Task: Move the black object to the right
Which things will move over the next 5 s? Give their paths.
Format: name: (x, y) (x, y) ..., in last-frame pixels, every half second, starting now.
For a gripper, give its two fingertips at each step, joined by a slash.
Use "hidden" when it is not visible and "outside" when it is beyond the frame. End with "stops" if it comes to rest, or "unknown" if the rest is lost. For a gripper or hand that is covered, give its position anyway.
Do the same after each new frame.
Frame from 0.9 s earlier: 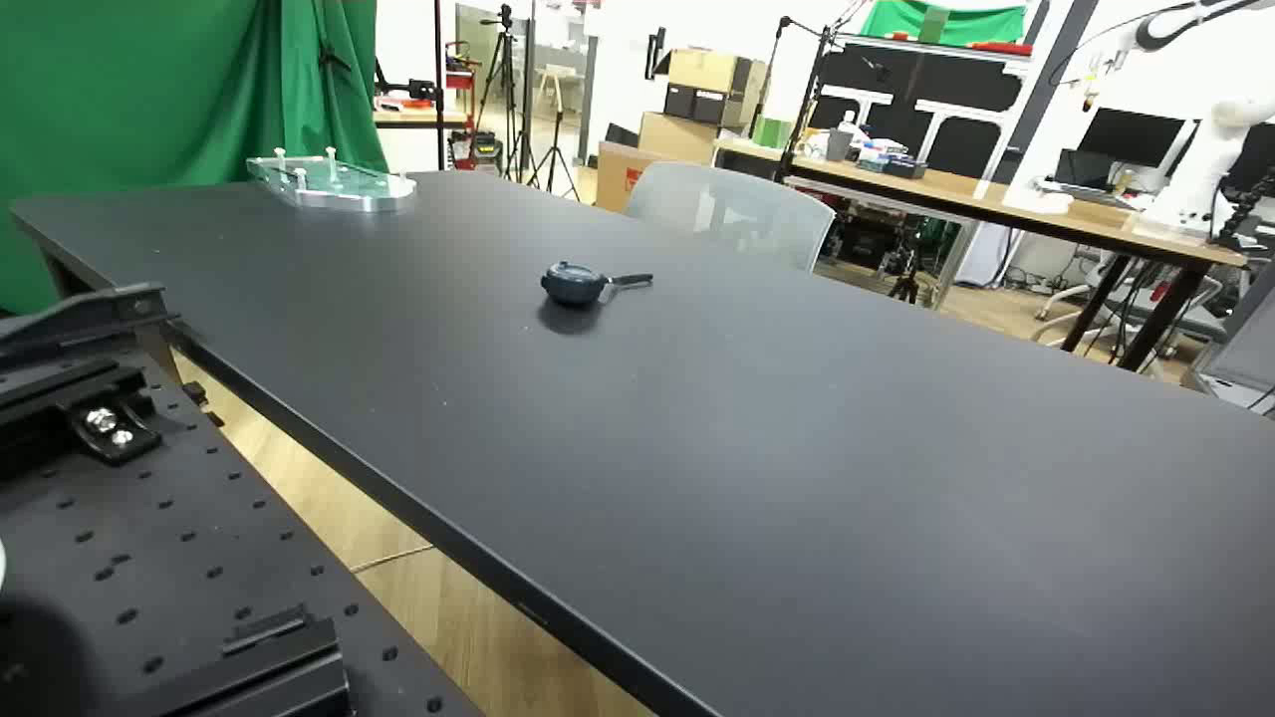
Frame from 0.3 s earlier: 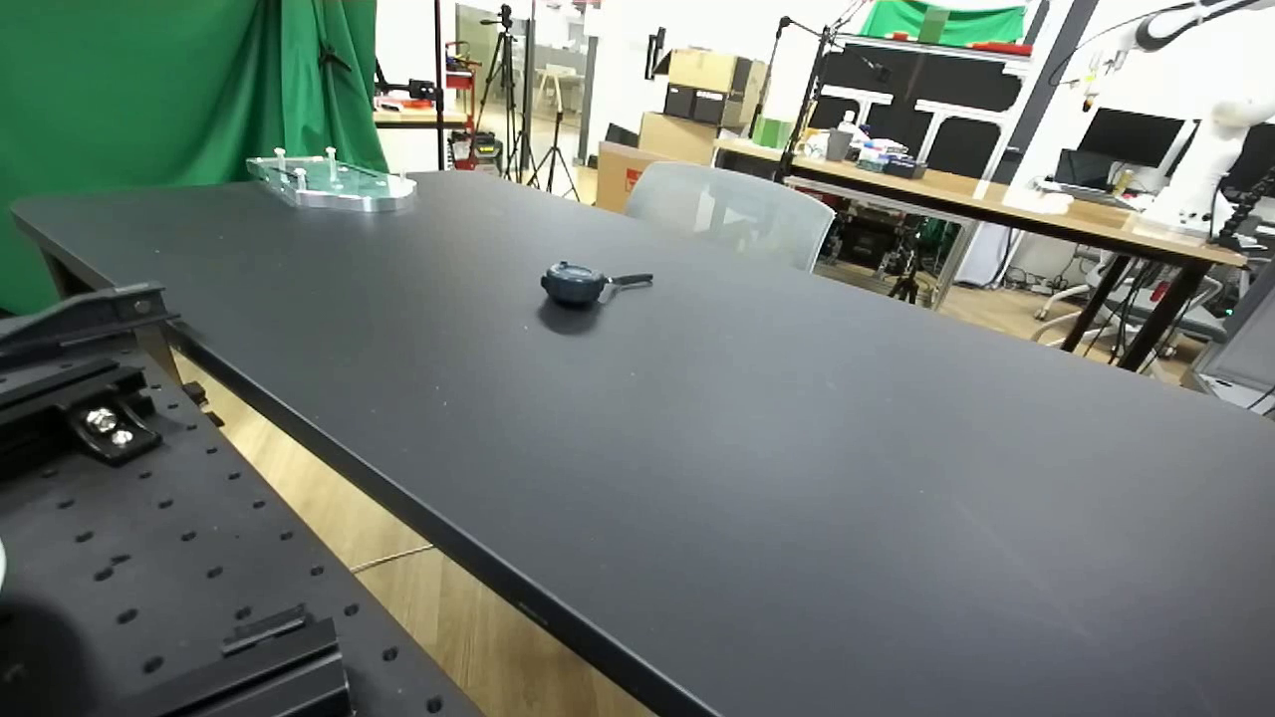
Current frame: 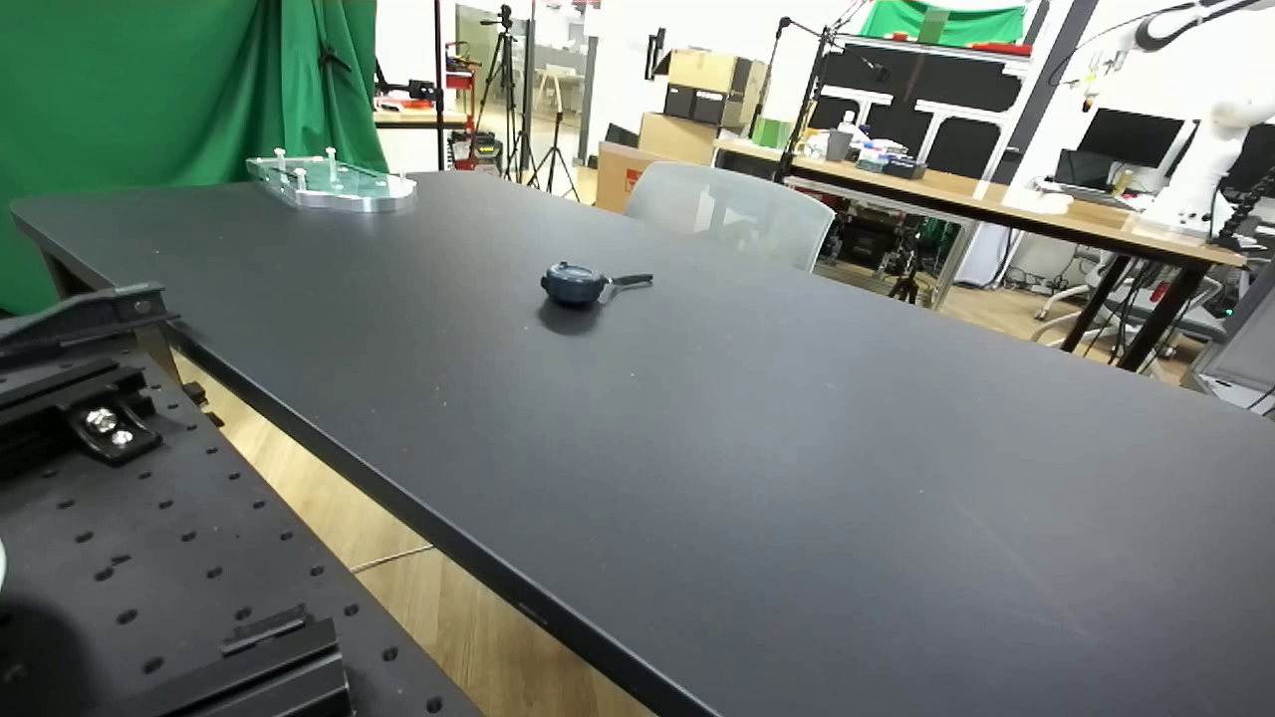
gripper: outside outside outside (668, 81)/(574, 62) (659, 97)/(567, 78) (656, 187)/(566, 174) (629, 231)/(546, 217) (612, 261)/(534, 243) (611, 274)/(537, 252) (611, 281)/(538, 259) (605, 289)/(546, 272)

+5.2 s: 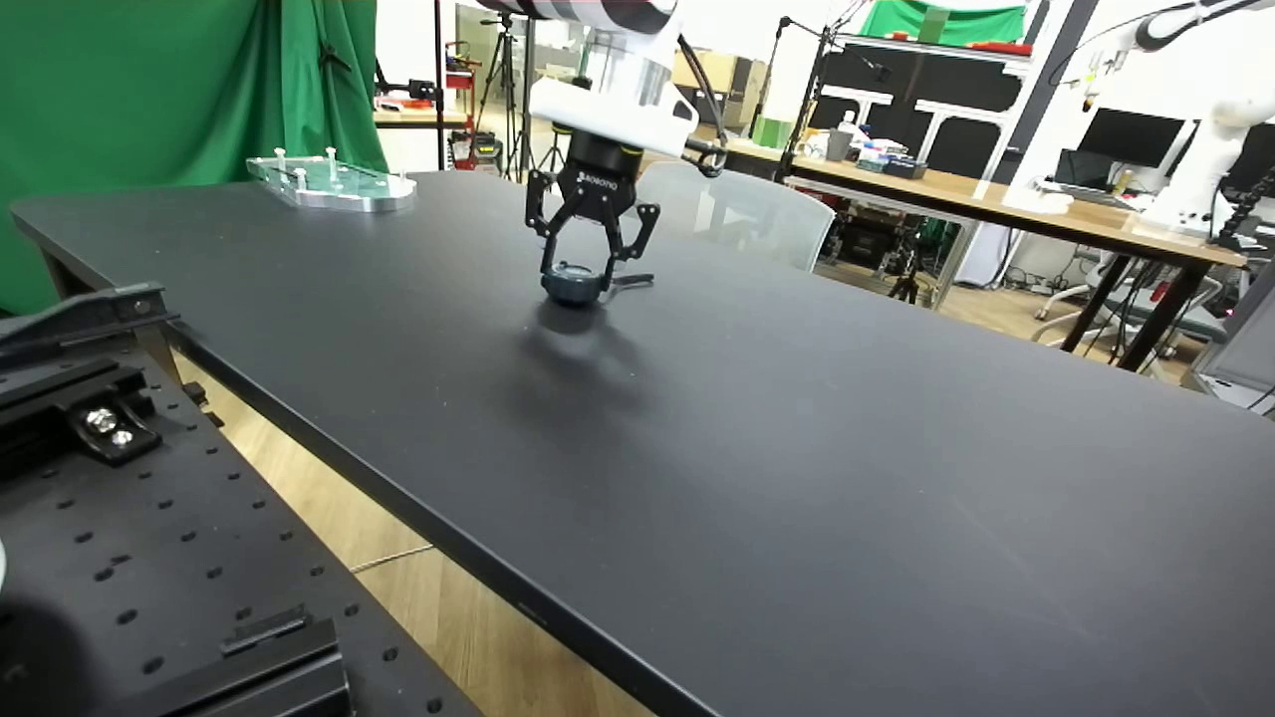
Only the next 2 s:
small black pan with handle: (586, 285) (593, 277) (601, 270) (624, 291) (637, 317)
gripper: (601, 289)/(548, 273) (600, 274)/(547, 260) (610, 258)/(553, 240) (646, 299)/(589, 274) (661, 329)/(604, 301)

